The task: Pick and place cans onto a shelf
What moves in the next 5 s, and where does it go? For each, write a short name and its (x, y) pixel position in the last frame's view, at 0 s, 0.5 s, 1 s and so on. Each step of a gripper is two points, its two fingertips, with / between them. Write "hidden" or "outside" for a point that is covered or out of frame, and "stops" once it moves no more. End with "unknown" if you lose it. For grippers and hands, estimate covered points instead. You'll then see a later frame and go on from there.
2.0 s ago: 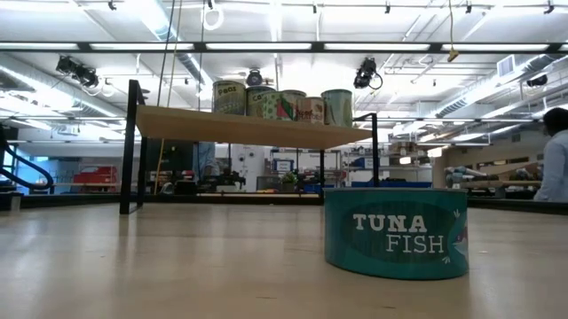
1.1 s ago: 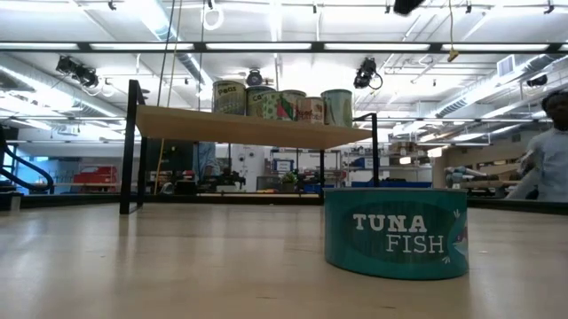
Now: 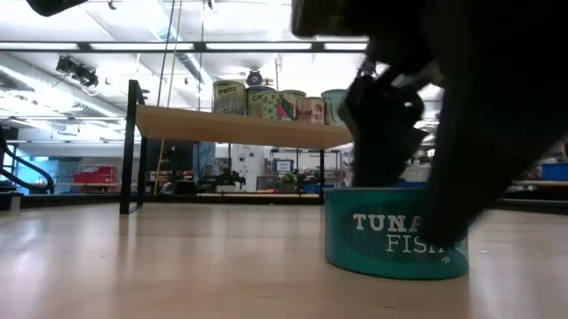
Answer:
teal tuna fish can: (396, 233) (382, 227) (306, 186) (253, 124) (204, 63) (196, 14) (208, 13) (234, 70) (231, 83) (231, 92) (234, 100)
robot's right gripper: (425, 232)/(357, 214) (413, 253)/(363, 233) (326, 207)/(302, 209) (211, 117)/(228, 141) (192, 58)/(212, 90) outside/(202, 37) outside/(207, 20) (223, 71)/(241, 84) (224, 88)/(237, 95) (223, 90)/(230, 94) (228, 107)/(235, 108)

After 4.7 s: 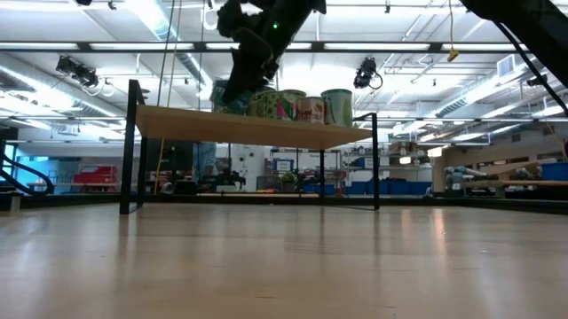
teal tuna fish can: (232, 97) (235, 103) (238, 108) stops
robot's right gripper: (225, 100)/(232, 103) (228, 107)/(236, 108) (229, 107)/(238, 104) (235, 107)/(248, 98) (205, 85)/(223, 88) (191, 79)/(208, 87) (206, 95)/(222, 101) (210, 98)/(225, 103) (201, 59)/(219, 70) (224, 29)/(243, 45) outside/(282, 16)

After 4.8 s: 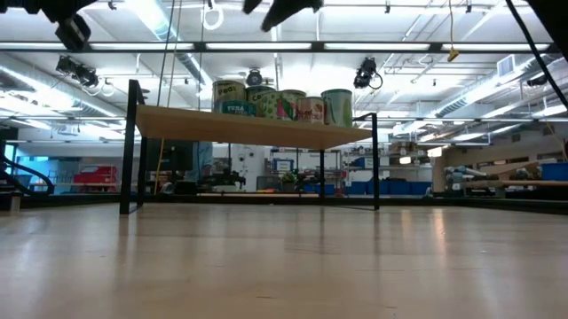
robot's left gripper: outside outside outside outside outside (141, 31)/(141, 30) (145, 27)/(144, 27) (152, 32)/(151, 31) (155, 64)/(155, 63) (156, 80)/(156, 79) (155, 66)/(155, 65)
robot's right gripper: (244, 14)/(262, 30) outside outside/(369, 7) (406, 12)/(409, 27) (434, 17)/(433, 27) (450, 55)/(450, 56) (456, 44)/(456, 44) (451, 38)/(451, 38) (442, 56)/(442, 56) (439, 91)/(439, 93) (439, 90)/(439, 91)

